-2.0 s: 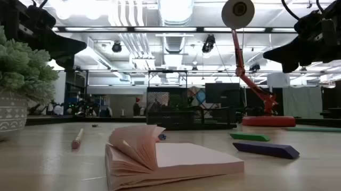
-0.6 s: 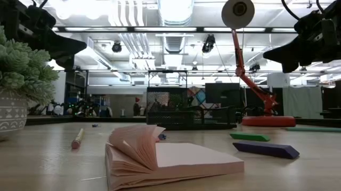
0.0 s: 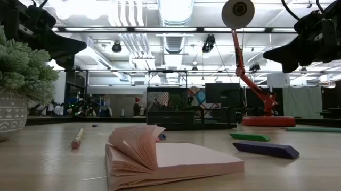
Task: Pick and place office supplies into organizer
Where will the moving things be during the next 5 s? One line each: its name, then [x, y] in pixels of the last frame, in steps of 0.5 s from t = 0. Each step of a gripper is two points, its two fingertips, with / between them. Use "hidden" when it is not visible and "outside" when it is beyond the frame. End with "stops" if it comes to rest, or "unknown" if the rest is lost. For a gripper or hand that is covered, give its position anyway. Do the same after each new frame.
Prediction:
robot's left gripper: [84, 49]/[84, 49] [84, 49]/[84, 49] [84, 49]/[84, 49] [84, 49]/[84, 49] [84, 48]/[84, 48] [88, 45]/[88, 45] [92, 45]/[91, 44] [94, 36]/[93, 32] [99, 38]/[99, 35] [99, 34]/[99, 31] [100, 37]/[100, 34]
robot's right gripper: [263, 56]/[263, 56] [263, 56]/[263, 56] [263, 56]/[263, 56] [263, 56]/[263, 56] [263, 56]/[263, 56] [262, 41]/[262, 41] [260, 45]/[259, 47] [254, 39]/[254, 42] [243, 37]/[242, 40] [236, 42]/[236, 44] [244, 39]/[242, 44]

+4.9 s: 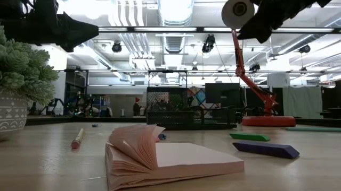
robot's right gripper: [240, 34]/[238, 39] [261, 53]/[260, 58] [294, 76]/[293, 81] [307, 102]/[306, 104] [308, 119]/[307, 119] [301, 121]/[296, 120] [326, 131]/[318, 130] [314, 126]/[308, 125] [310, 132]/[304, 131] stops

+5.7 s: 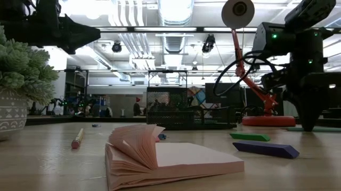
robot's right gripper: [312, 133]/[312, 133] [311, 132]/[311, 132] [303, 127]/[303, 127] [303, 127]/[303, 127] [304, 127]/[303, 127] [322, 127]/[316, 127] [323, 134]/[316, 132] [327, 136]/[321, 134] [328, 136]/[327, 136] [325, 134]/[324, 134] [322, 131]/[321, 131]

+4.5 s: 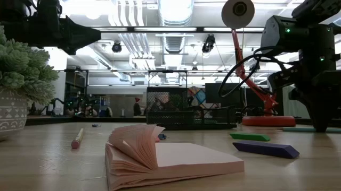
teal pen: [331, 131] [330, 129] [325, 125] [300, 107] [267, 83] [236, 67] [219, 64] [205, 62] [201, 55] [204, 53] [206, 51]
robot's right gripper: [325, 134]/[324, 134] [322, 131]/[321, 131] [315, 127]/[314, 127] [283, 105]/[283, 105] [251, 79]/[251, 79] [218, 55]/[218, 55] [204, 48]/[204, 48] [198, 53]/[198, 53] [197, 47]/[197, 48] [200, 45]/[200, 45] [204, 46]/[204, 46]

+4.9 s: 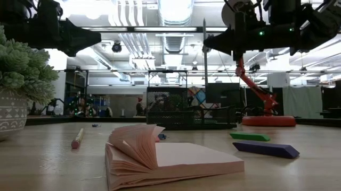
teal pen: [206, 51] [206, 48] [200, 40] [190, 46] [181, 51] [173, 56] [174, 63] [173, 72] [173, 78] [175, 82] [176, 85]
robot's right gripper: [203, 44]/[203, 45] [203, 40]/[204, 40] [198, 33]/[198, 33] [178, 35]/[179, 35] [170, 42]/[170, 42] [172, 47]/[172, 48] [172, 54]/[172, 54] [170, 65]/[170, 65] [172, 71]/[172, 71] [173, 74]/[173, 75] [173, 79]/[173, 79]

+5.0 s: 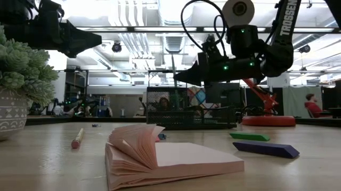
teal pen: [176, 85] [176, 91] [176, 92] [175, 93] [165, 98] [160, 100] stops
robot's right gripper: [173, 79]/[173, 79] [174, 84]/[174, 84] [174, 86]/[174, 86] [174, 87]/[174, 87] [174, 87]/[175, 88] [173, 84]/[175, 86] [172, 77]/[174, 79] [193, 55]/[193, 56] [231, 42]/[231, 42] [238, 40]/[238, 40] [243, 25]/[243, 25]

